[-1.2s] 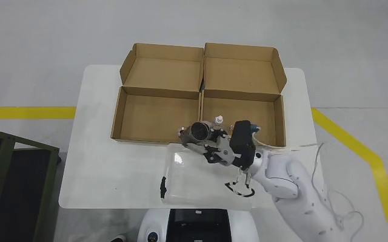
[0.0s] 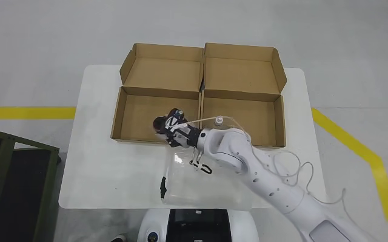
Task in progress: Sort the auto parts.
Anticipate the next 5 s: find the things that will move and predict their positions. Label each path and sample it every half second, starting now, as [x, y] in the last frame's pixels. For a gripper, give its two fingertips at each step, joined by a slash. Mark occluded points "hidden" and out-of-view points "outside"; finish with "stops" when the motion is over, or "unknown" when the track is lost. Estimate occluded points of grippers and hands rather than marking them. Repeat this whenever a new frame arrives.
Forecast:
black cylindrical part: [162, 126] hidden hidden hidden hidden hidden hidden hidden [171, 132] stops
robot's right gripper: [157, 134]/[166, 119] [158, 130]/[167, 117] [159, 132]/[167, 118] [161, 135]/[169, 121] [161, 137]/[170, 121] [152, 142]/[171, 109] [152, 144]/[174, 105] [179, 143]/[208, 105] [222, 142]/[257, 111] [265, 145]/[304, 125] [273, 148]/[313, 131]

